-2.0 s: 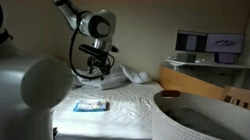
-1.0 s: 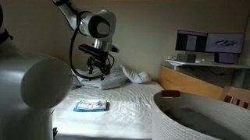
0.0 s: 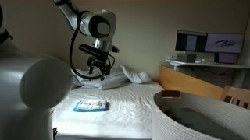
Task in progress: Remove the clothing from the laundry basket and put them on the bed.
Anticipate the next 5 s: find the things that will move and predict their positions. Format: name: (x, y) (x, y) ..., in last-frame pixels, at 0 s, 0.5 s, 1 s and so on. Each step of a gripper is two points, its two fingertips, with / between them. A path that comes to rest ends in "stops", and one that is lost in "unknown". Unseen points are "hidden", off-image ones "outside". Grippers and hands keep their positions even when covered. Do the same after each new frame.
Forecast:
gripper: (102, 80)/(91, 74) (117, 74)/(106, 69) (145, 63)/(133, 59) (163, 66)/(152, 62) (179, 75)/(169, 70) (192, 88)/(183, 82) (188, 104)/(181, 99) (180, 114)/(175, 109) (188, 112)/(180, 109) (190, 117)/(184, 115) (185, 117)/(183, 116)

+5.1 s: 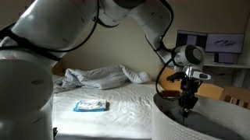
dark grey garment: (198, 126) (197, 121) (191, 104) (177, 72) (172, 55) (163, 54) (148, 57) (140, 76) (132, 94) (127, 107) (127, 107)
gripper: (184, 117)/(183, 116) (178, 111)/(177, 110) (175, 85)/(173, 84) (173, 53)/(171, 52) (170, 37)/(168, 36) (160, 42)/(159, 42) (143, 36)/(142, 35) (135, 25)/(134, 25) (137, 23)/(133, 21) (142, 29)/(136, 25) (157, 39)/(150, 37)

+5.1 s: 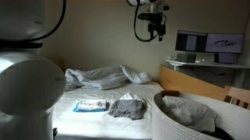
gripper: (160, 41)/(153, 39) (184, 62)/(176, 58) (189, 93)/(183, 87) (188, 100)/(182, 94) (187, 102)/(182, 96) (181, 107)/(177, 100) (177, 111)/(174, 106) (173, 110)/(171, 107) (174, 96)/(173, 94) (180, 64)/(179, 63) (179, 75)/(176, 73)

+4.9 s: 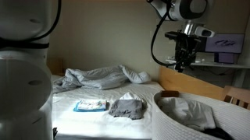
off-white garment: (188, 113) (188, 113) (188, 113) (189, 114) (189, 116) (189, 116) (189, 115) (189, 110) (182, 84) (174, 61) (152, 55)
gripper: (179, 72)/(177, 70) (184, 92)/(178, 86) (192, 102)/(184, 95) (191, 111)/(185, 103) (188, 121)/(182, 112) (184, 118)/(181, 114) (183, 117)/(181, 115) (178, 107)/(177, 106) (174, 79)/(173, 78) (174, 54)/(173, 53) (152, 48)/(151, 47)

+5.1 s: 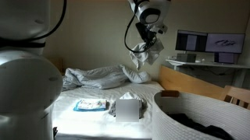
off-white garment: (146, 53) (130, 56) (127, 71) (125, 88) (123, 104) stops
gripper: (145, 49)/(144, 47) (129, 49)/(127, 47) (132, 49)/(127, 44) (145, 55)/(139, 49) (164, 62)/(156, 56) (176, 80)/(168, 72) (193, 100)/(185, 92) (198, 109)/(192, 102) (195, 118)/(189, 111) (199, 136)/(193, 128) outside/(189, 132)

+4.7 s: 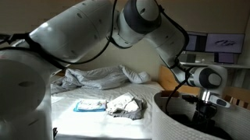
black garment: (199, 130) (199, 130) (199, 130) (199, 129) (197, 123) (194, 110) (189, 90) (177, 60) (152, 34) (136, 37) (130, 49)
gripper: outside/(195, 133) (191, 137)/(185, 131) outside/(199, 137) (197, 136)/(196, 134) (188, 114)/(187, 113) (183, 81)/(182, 80) (180, 50)/(179, 49) (173, 15)/(171, 15) outside (139, 3)/(138, 2) (133, 17)/(132, 17)

